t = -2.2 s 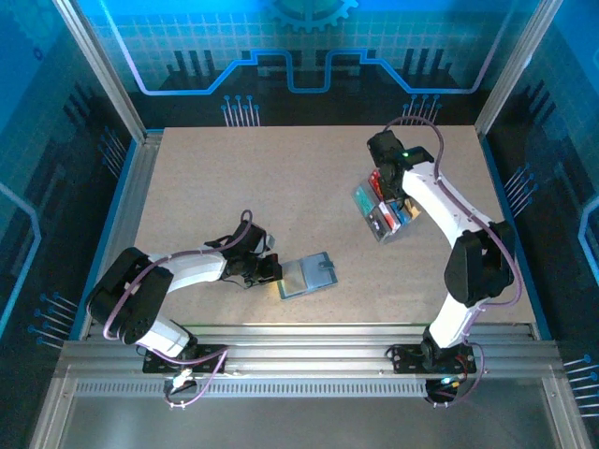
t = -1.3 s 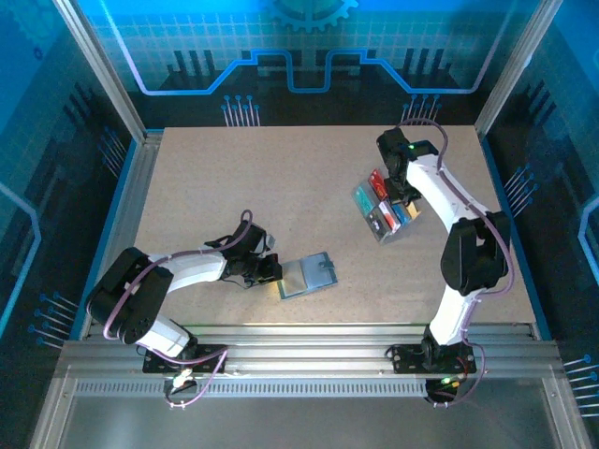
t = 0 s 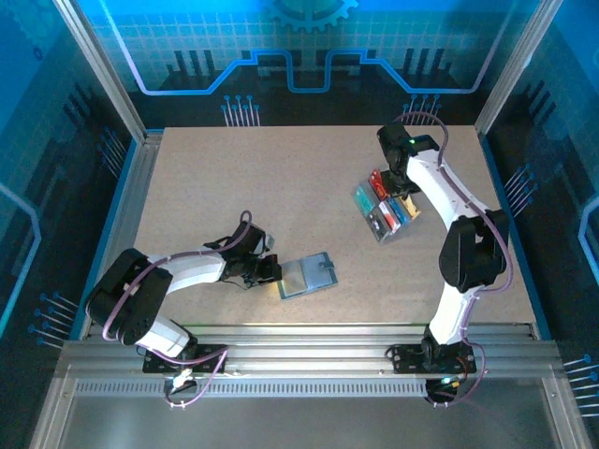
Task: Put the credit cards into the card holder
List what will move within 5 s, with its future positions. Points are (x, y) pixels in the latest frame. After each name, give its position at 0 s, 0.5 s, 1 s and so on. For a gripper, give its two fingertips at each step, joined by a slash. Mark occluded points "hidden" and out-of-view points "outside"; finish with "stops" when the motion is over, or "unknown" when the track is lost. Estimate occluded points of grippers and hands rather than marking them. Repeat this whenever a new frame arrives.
gold credit card: (407, 204) (407, 204) (407, 204) (405, 204) (404, 201) (389, 203) (354, 215) (310, 252) (303, 255) stops
robot's right gripper: (400, 192)/(408, 190) (400, 188)/(407, 186) (401, 189)/(409, 187) (401, 189)/(405, 189) (401, 188)/(401, 188) (402, 182)/(402, 182) (359, 187)/(359, 186) (313, 239)/(313, 239) (305, 245)/(305, 245) stops

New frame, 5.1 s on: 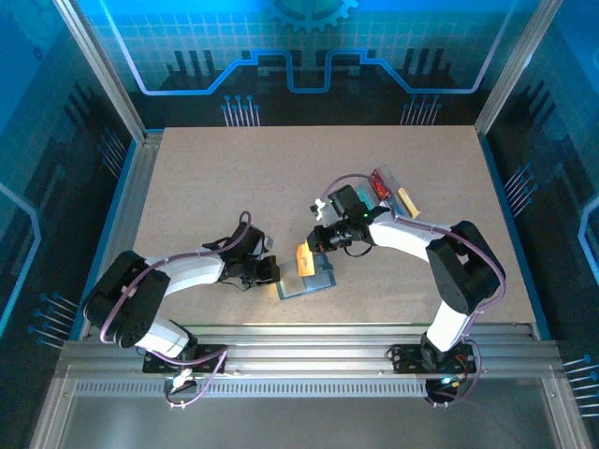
gold credit card: (305, 259) (304, 262) (303, 271) (303, 278) (296, 279) stops
robot's right gripper: (308, 246)/(308, 246) (306, 250)/(307, 250) (307, 259)/(307, 259) (307, 265)/(307, 265) (298, 265)/(299, 265) (293, 268)/(298, 267) (306, 259)/(313, 256) (315, 270)/(323, 265) (315, 270)/(316, 269) (316, 269)/(317, 269) (316, 265)/(321, 261)

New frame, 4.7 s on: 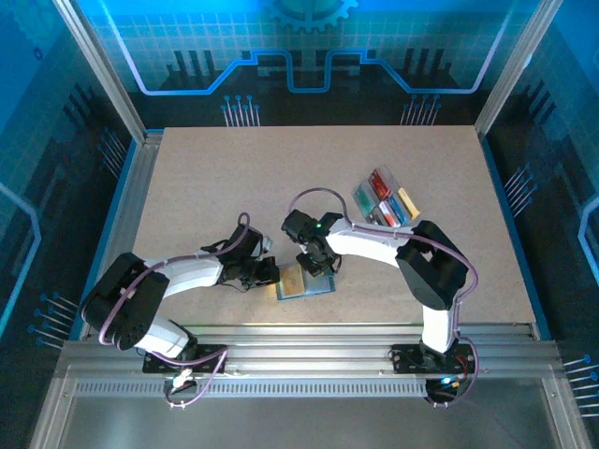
robot's right gripper: (315, 267)/(320, 263) (316, 267)/(322, 262) (316, 268)/(318, 266) (315, 265)/(315, 265) (302, 264)/(304, 262) (293, 276)/(303, 271) (305, 282)/(319, 277) (310, 293)/(325, 290) (305, 293)/(319, 291) (302, 298)/(319, 299) (299, 293)/(315, 296)

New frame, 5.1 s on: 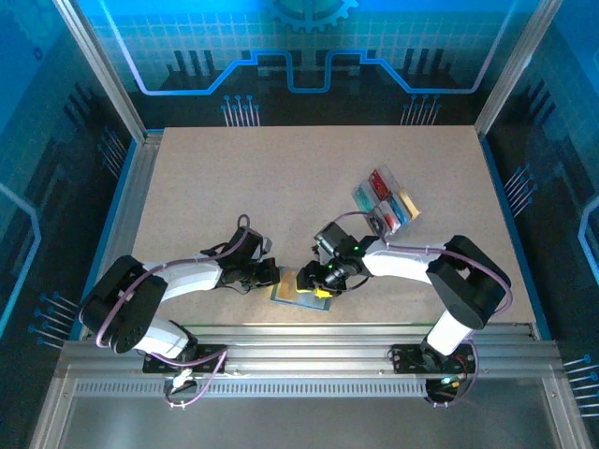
robot's left gripper: (278, 280)/(278, 280) (278, 280)/(278, 280) (280, 282)/(280, 281) (282, 282)/(282, 282) (271, 281)/(275, 280) (261, 281)/(265, 279) (273, 265)/(277, 264) (287, 267)/(290, 266) stops
robot's right gripper: (300, 289)/(315, 293) (305, 280)/(316, 282) (313, 269)/(314, 269) (297, 272)/(297, 272) (282, 275)/(292, 275) (274, 263)/(289, 261) (343, 208)/(359, 207) (406, 202)/(427, 201) (407, 199)/(427, 199) stops

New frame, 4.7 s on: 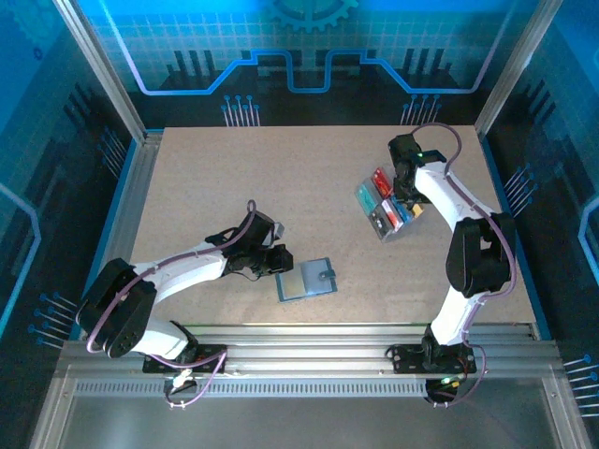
gold credit card: (411, 202) (413, 201) (413, 201) (412, 201) (411, 201) (409, 196) (407, 190) hidden (331, 244) (320, 250) (312, 255)
robot's left gripper: (289, 266)/(292, 266) (289, 266)/(292, 266) (289, 267)/(292, 266) (289, 267)/(292, 266) (289, 267)/(292, 266) (289, 267)/(292, 266) (283, 268)/(286, 267) (273, 271)/(278, 270) (285, 277)/(287, 277) (295, 272)/(296, 272) (291, 280)/(292, 280)
robot's right gripper: (409, 198)/(425, 198) (412, 196)/(423, 196) (416, 193)/(421, 193) (416, 195)/(416, 195) (411, 193)/(412, 193) (413, 184)/(413, 184) (399, 182)/(399, 182) (357, 218)/(357, 218) (336, 243)/(337, 243) (326, 247)/(327, 247) (319, 253)/(319, 253)

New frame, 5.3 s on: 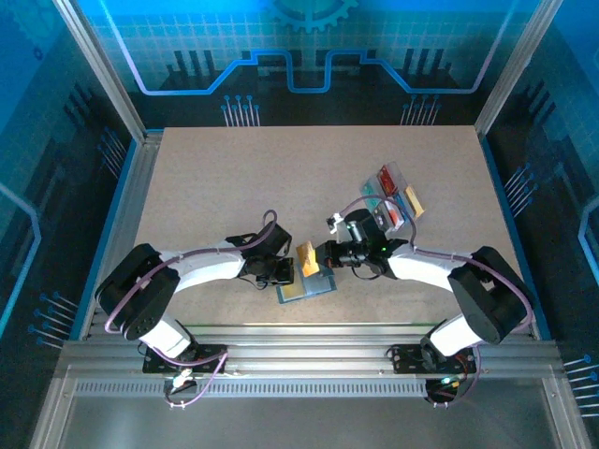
gold credit card: (308, 259) (304, 266) (304, 272) (307, 282) (311, 287) (312, 286) (305, 285) (300, 282) (296, 281) stops
robot's left gripper: (289, 280)/(290, 280) (288, 281)/(289, 281) (288, 281)/(289, 281) (288, 281)/(289, 281) (288, 281)/(289, 281) (288, 281)/(289, 281) (287, 282)/(288, 282) (286, 281)/(287, 281) (276, 280)/(276, 280) stops
robot's right gripper: (314, 256)/(314, 256) (310, 262)/(310, 262) (310, 271)/(310, 271) (316, 280)/(316, 280) (321, 286)/(321, 286) (320, 282)/(320, 282) (312, 281)/(312, 281) (307, 276)/(308, 276) (306, 276)/(306, 276) (299, 277)/(299, 277) (296, 280)/(301, 280)

